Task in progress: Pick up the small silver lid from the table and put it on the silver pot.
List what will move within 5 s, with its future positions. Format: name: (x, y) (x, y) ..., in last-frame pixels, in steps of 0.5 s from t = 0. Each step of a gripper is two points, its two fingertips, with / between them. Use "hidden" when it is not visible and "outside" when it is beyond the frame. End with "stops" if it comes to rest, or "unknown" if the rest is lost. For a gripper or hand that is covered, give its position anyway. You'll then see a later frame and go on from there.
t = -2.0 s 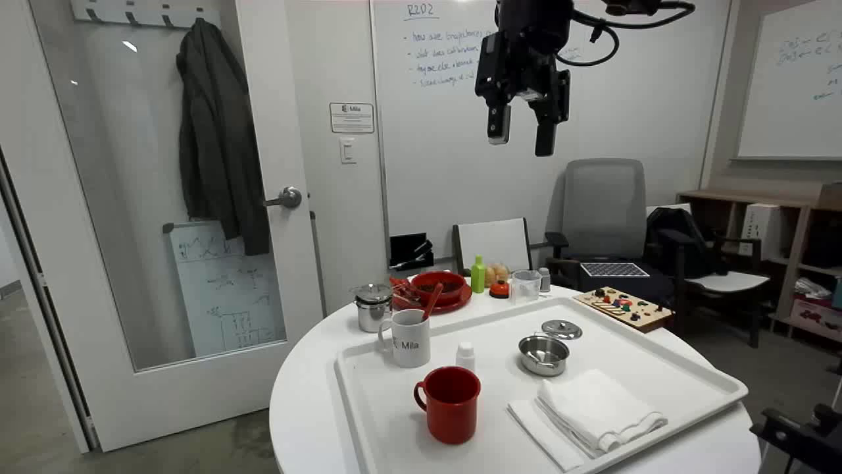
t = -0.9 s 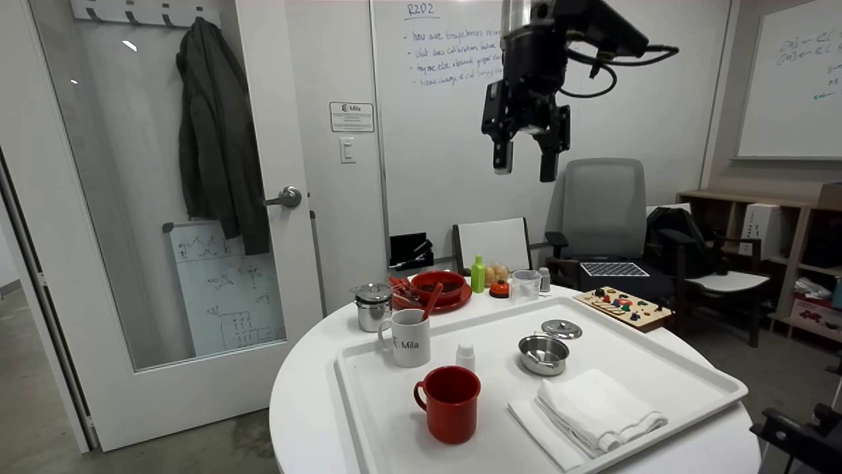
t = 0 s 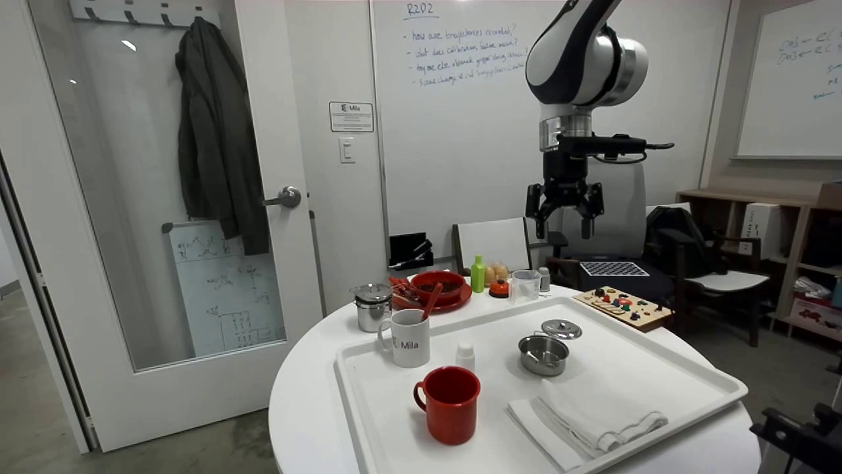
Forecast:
gripper: (586, 239)/(545, 243) (585, 244)/(545, 249) (587, 264)/(549, 274) (604, 282)/(567, 291) (583, 306)/(545, 308) (580, 319)/(543, 320) (579, 315)/(542, 315) (581, 325)/(544, 325) (576, 326)/(554, 326) (568, 323)/(561, 323) (562, 320)/(554, 319)

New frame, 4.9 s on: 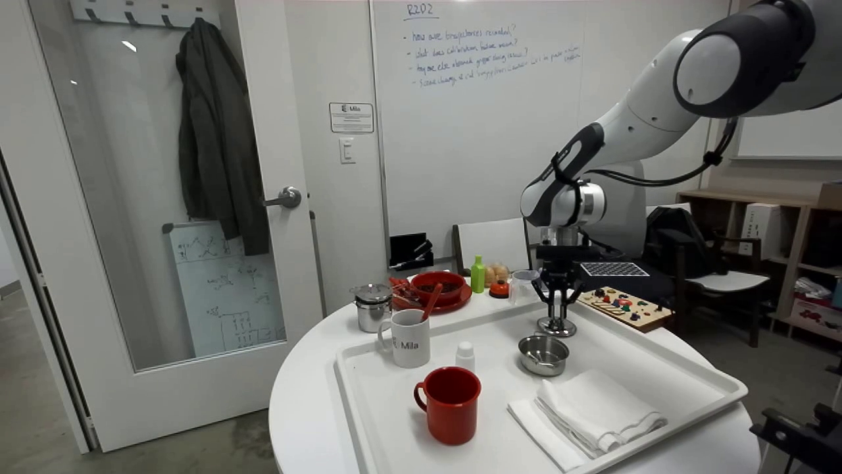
small silver lid: (556, 327) (546, 311) (537, 307) (543, 315) (540, 331) (531, 343) (539, 347) (542, 345) (543, 347) (541, 348) (535, 345)
gripper: (563, 321)/(556, 321) (552, 304)/(545, 304) (542, 300)/(534, 301) (548, 311)/(540, 311) (546, 325)/(538, 325) (536, 336)/(527, 336) (544, 341)/(535, 341) (548, 339)/(539, 338) (549, 340)/(540, 339) (546, 343)/(537, 342) (538, 339)/(530, 338)

